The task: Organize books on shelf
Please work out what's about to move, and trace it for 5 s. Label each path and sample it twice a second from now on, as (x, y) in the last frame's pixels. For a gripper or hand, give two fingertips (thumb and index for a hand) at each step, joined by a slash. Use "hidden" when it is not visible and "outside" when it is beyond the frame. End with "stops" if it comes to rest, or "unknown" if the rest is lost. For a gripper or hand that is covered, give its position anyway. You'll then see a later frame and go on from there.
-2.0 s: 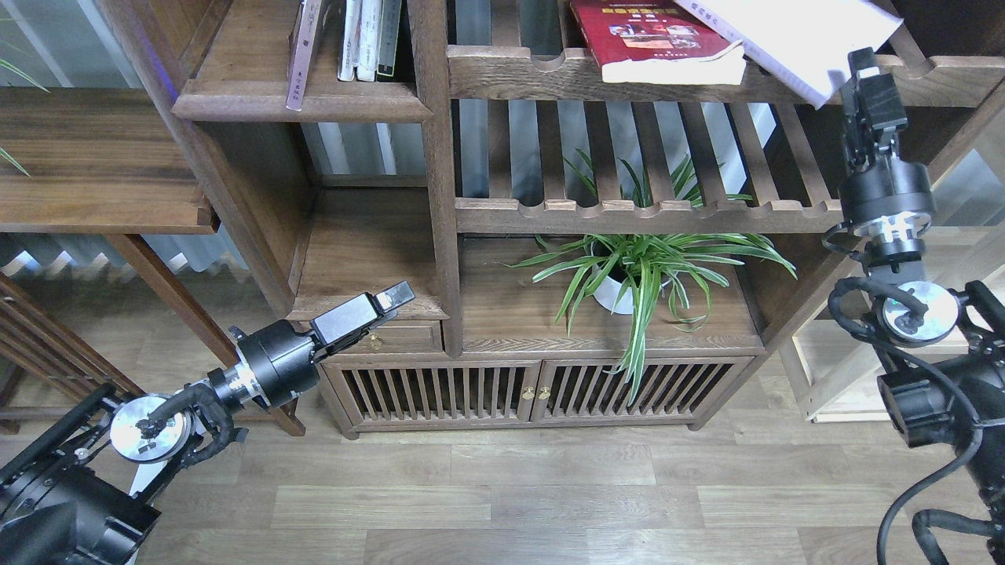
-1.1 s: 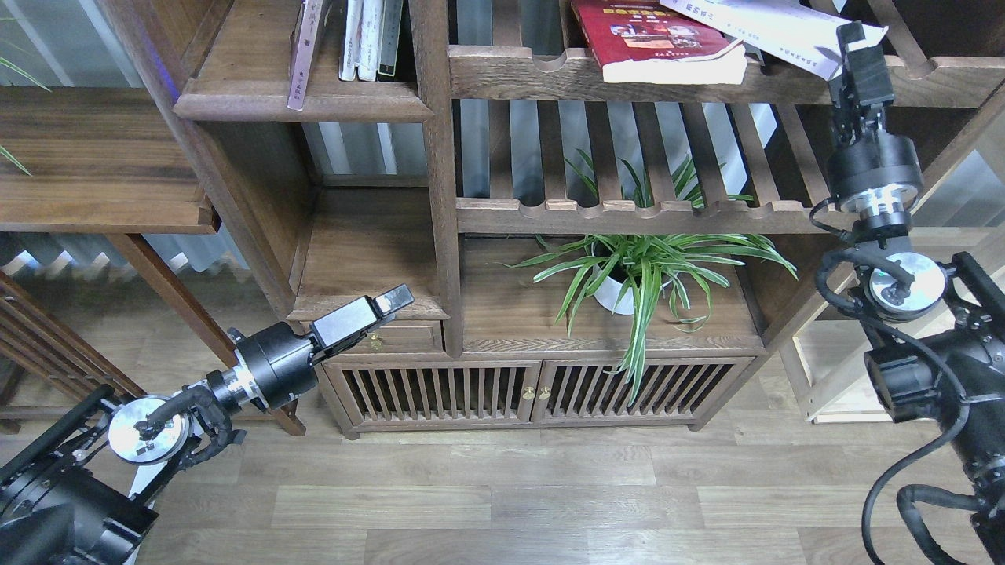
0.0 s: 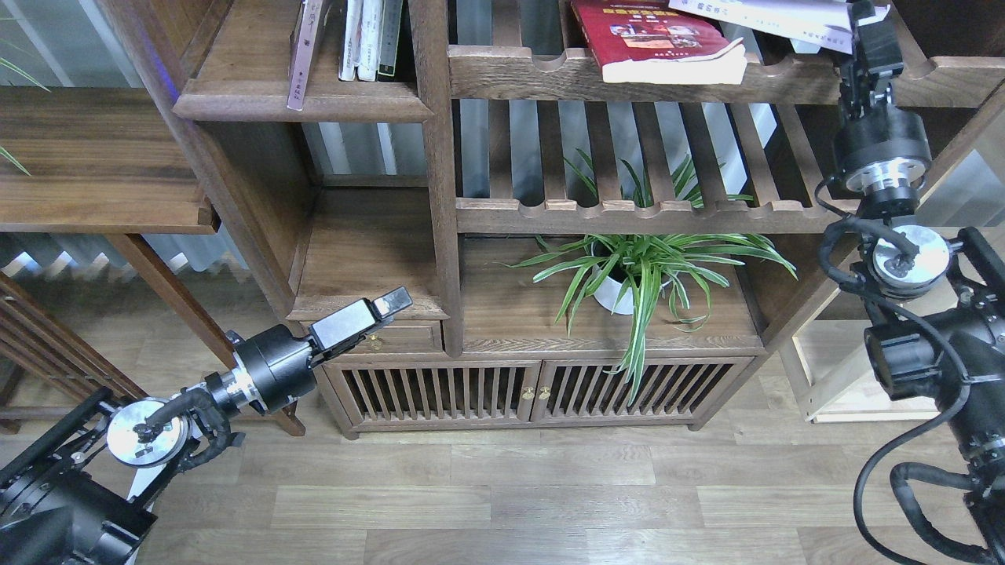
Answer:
robot's left gripper: (391, 276)/(425, 343) (394, 277)/(427, 344) (394, 277)/(428, 344) (388, 279)/(422, 345) (385, 280)/(420, 346) (385, 280)/(420, 347) (372, 273)/(409, 338) (372, 271)/(409, 334) (360, 255)/(399, 316) (360, 248)/(399, 307) (360, 244)/(399, 303)
robot's right gripper: (892, 27)/(821, 44) (900, 21)/(825, 39) (904, 10)/(828, 29) (874, 15)/(811, 33) (838, 11)/(816, 18) (871, 4)/(815, 21) outside outside outside/(908, 21) (958, 71)/(855, 91) (822, 173)/(742, 200)

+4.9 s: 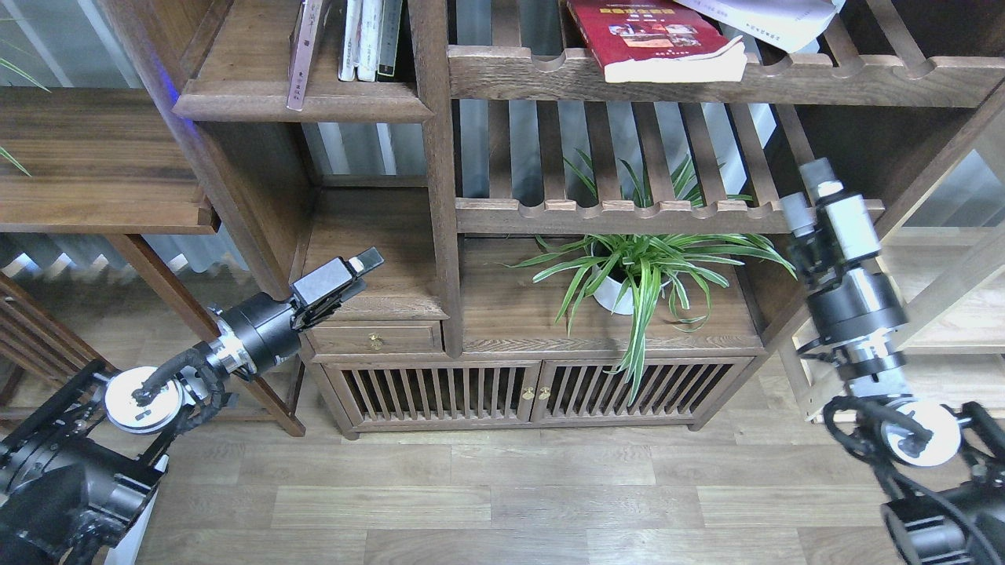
red book: (653, 31) (653, 31) (653, 31) (653, 31) (653, 31) (653, 31) (653, 31) (653, 31) (662, 21) (684, 39) (706, 58)
robot's left gripper: (360, 243)/(399, 302) (353, 254)/(391, 312) (349, 252)/(388, 310) (343, 247)/(383, 304) (313, 234)/(357, 290) (284, 237)/(331, 290) (257, 260)/(307, 309) (254, 263)/(304, 311) (253, 269)/(304, 317) (254, 269)/(304, 317) (265, 271)/(314, 319)
robot's right gripper: (840, 166)/(757, 193) (675, 184)/(603, 219) (632, 115)/(553, 155) (630, 102)/(551, 141) (646, 98)/(571, 130) (670, 69)/(593, 97) (698, 62)/(621, 86) (697, 55)/(621, 78) (706, 37)/(704, 37) (752, 42)/(749, 43) (775, 89)/(772, 90)

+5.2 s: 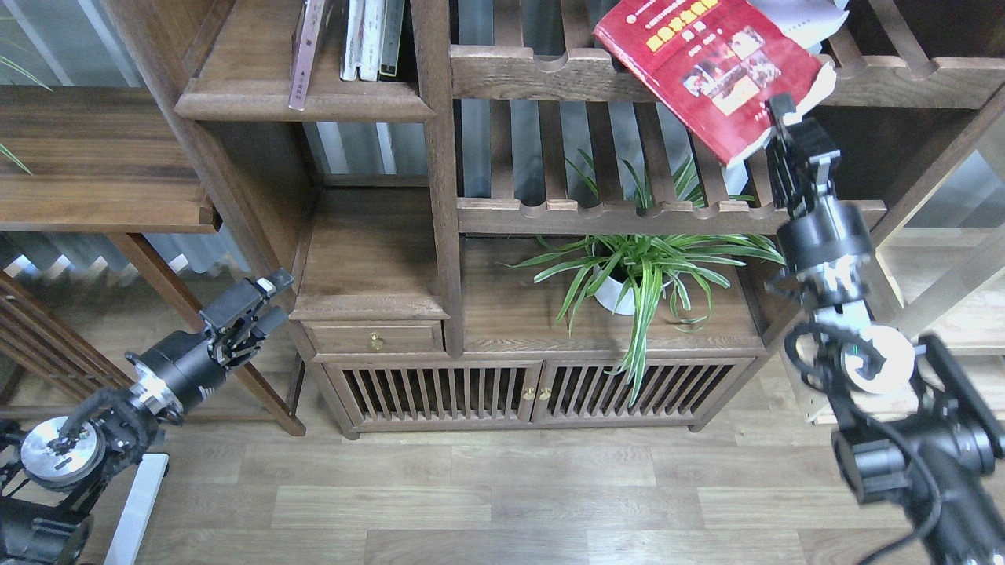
red book: (714, 64) (690, 195) (623, 292) (518, 302) (480, 314) (459, 329) (455, 324) (457, 328) (452, 336) (373, 327) (229, 192)
robot's left gripper: (274, 275)/(322, 322) (316, 307)/(358, 358) (356, 330)/(396, 383) (378, 291)/(428, 332) (420, 314)/(468, 357) (445, 308)/(483, 340) (453, 309)/(467, 321) (426, 316)/(433, 323) (434, 326)/(436, 327) (365, 319)/(366, 321) (232, 191)/(234, 193)
robot's right gripper: (772, 129)/(768, 129) (744, 262)/(741, 263) (653, 319)/(650, 320) (567, 321)/(564, 323) (536, 323)/(532, 325) (509, 344)/(505, 347) (504, 348)/(499, 352) (505, 349)/(500, 353) (533, 338)/(481, 377) (588, 354)/(533, 389) (606, 347)/(552, 379)

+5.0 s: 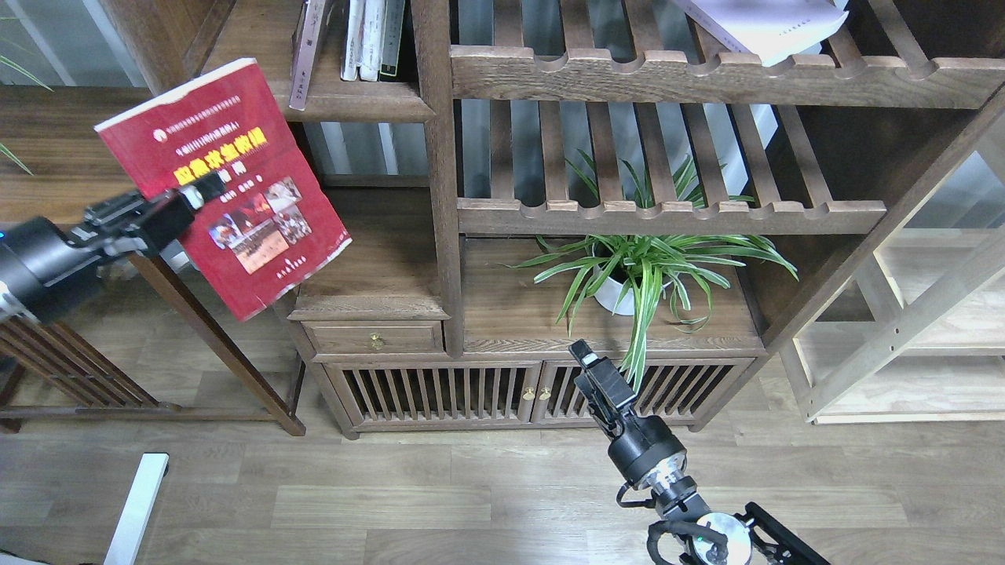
red book: (225, 188) (152, 86) (113, 20) (131, 6) (184, 6) (237, 6) (273, 9) (296, 21) (301, 34) (293, 37) (274, 37)
thin mauve book: (308, 38) (308, 38) (308, 38) (308, 38) (310, 38) (311, 38) (318, 38) (330, 36) stops
robot's left gripper: (230, 188)/(231, 190) (119, 41)/(121, 43) outside outside outside outside outside outside outside/(323, 4) outside outside
robot's right gripper: (606, 347)/(552, 379) (602, 342)/(548, 375) (600, 337)/(547, 370) (599, 335)/(545, 368) (605, 334)/(550, 366) (605, 334)/(550, 366) (608, 333)/(553, 364) (608, 340)/(552, 371) (610, 367)/(553, 397) (611, 360)/(554, 388) (610, 345)/(552, 374)

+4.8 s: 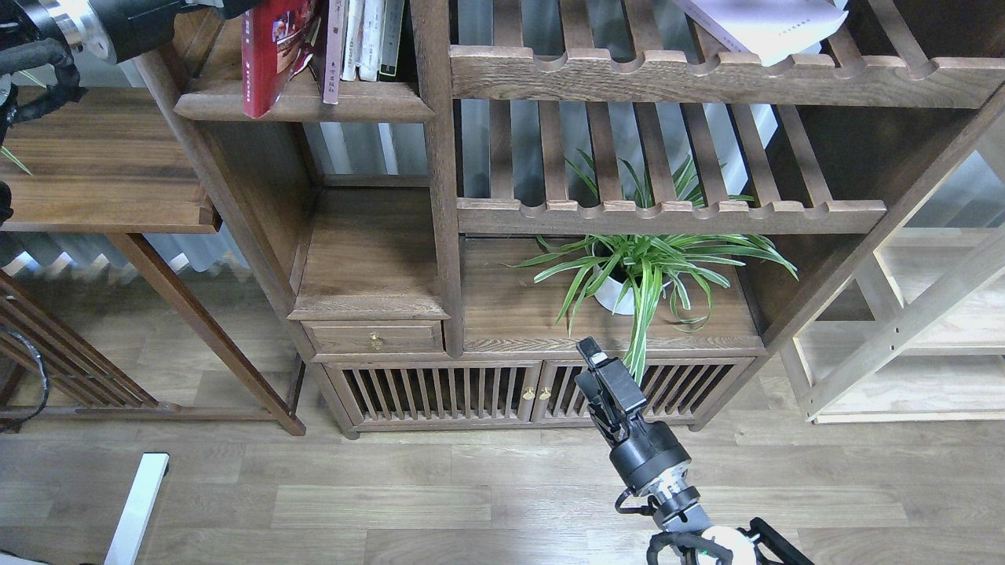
robot's left gripper: outside outside outside outside/(290, 11) (269, 54)/(317, 139) (326, 241)/(370, 306) (334, 410)/(366, 466) (327, 485)/(357, 538) outside outside outside
robot's right gripper: (610, 346)/(552, 375) (611, 345)/(553, 373) (622, 340)/(564, 367) (621, 340)/(563, 367) (620, 327)/(561, 355) (635, 312)/(576, 337) (654, 389)/(600, 412) (668, 474)/(617, 501) outside outside outside

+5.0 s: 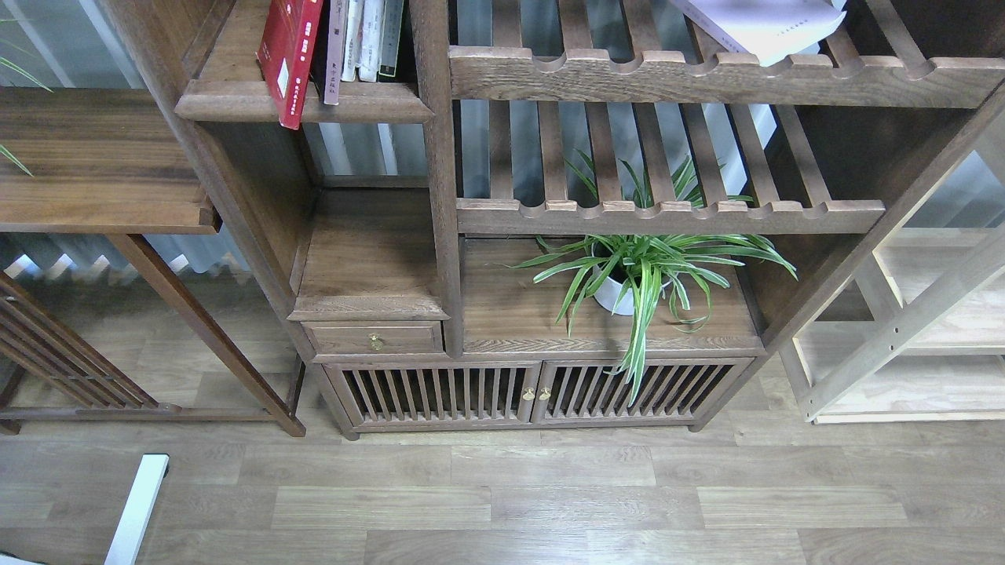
white book: (758, 14) (758, 14) (758, 14) (758, 14) (758, 14) (758, 14) (758, 14) (758, 14) (760, 14) (788, 6) (785, 35)
human hand: outside outside outside outside outside outside outside outside (990, 191)/(965, 204) (874, 83)/(845, 88) (774, 54)/(740, 67)

